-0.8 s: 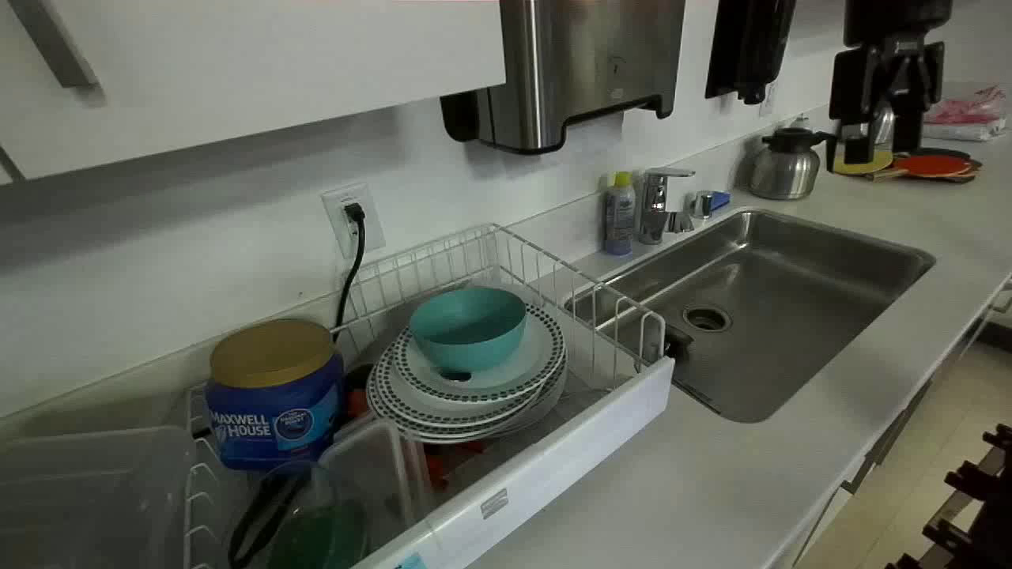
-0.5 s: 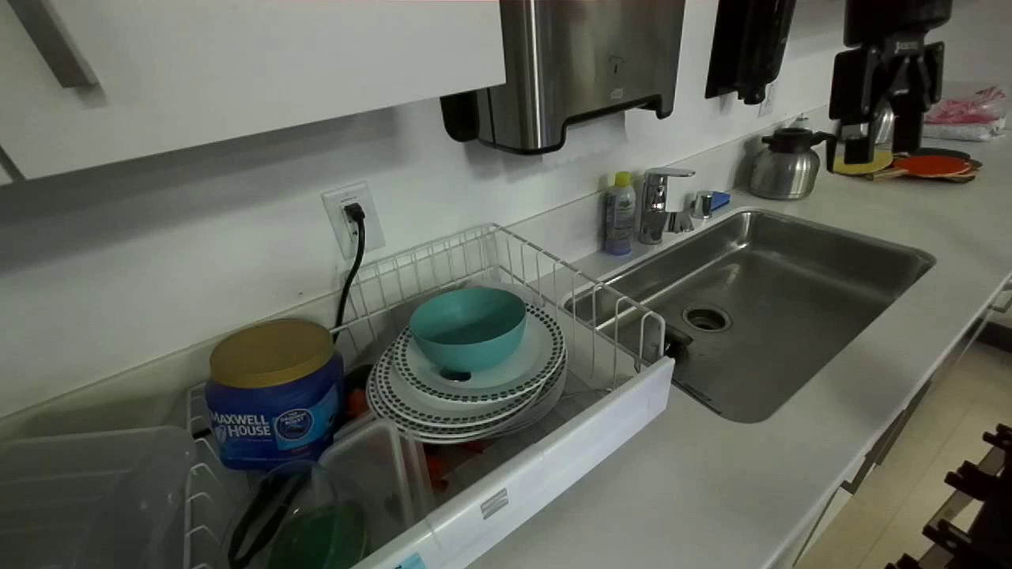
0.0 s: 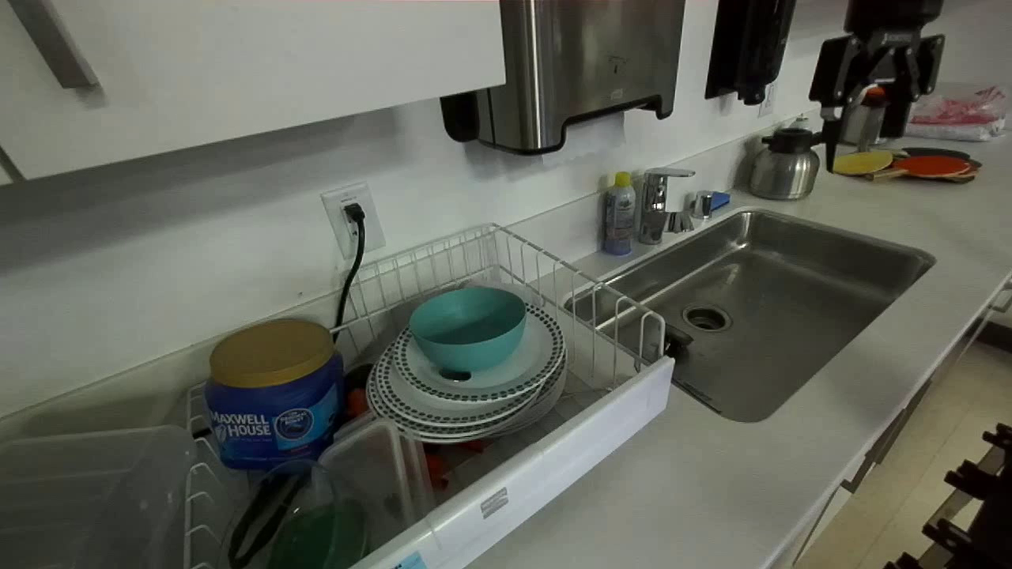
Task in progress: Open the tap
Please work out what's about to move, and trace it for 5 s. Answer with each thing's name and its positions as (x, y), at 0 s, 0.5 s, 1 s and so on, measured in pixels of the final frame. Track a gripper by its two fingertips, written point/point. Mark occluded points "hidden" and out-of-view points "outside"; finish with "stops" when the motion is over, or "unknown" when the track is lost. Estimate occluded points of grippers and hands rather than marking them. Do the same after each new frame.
gripper: (884, 137)/(832, 142) (872, 143)/(816, 131) (807, 188)/(762, 164) (784, 223)/(744, 195) (788, 224)/(751, 193) (783, 220)/(757, 184) (750, 235)/(734, 196) (732, 225)/(725, 185) (720, 208)/(715, 170) (720, 207)/(715, 169) (706, 205)/(702, 166)

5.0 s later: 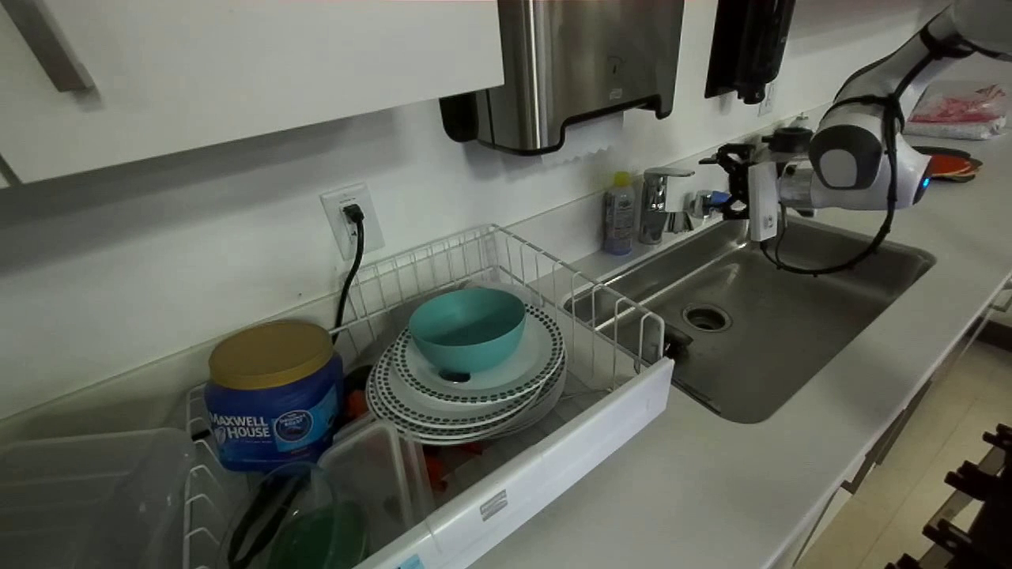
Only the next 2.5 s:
gripper: (706, 205)/(702, 166) (698, 190)/(696, 151) (698, 179)/(696, 141) (684, 189)/(682, 152) (682, 178)/(679, 149) (678, 175)/(677, 168)

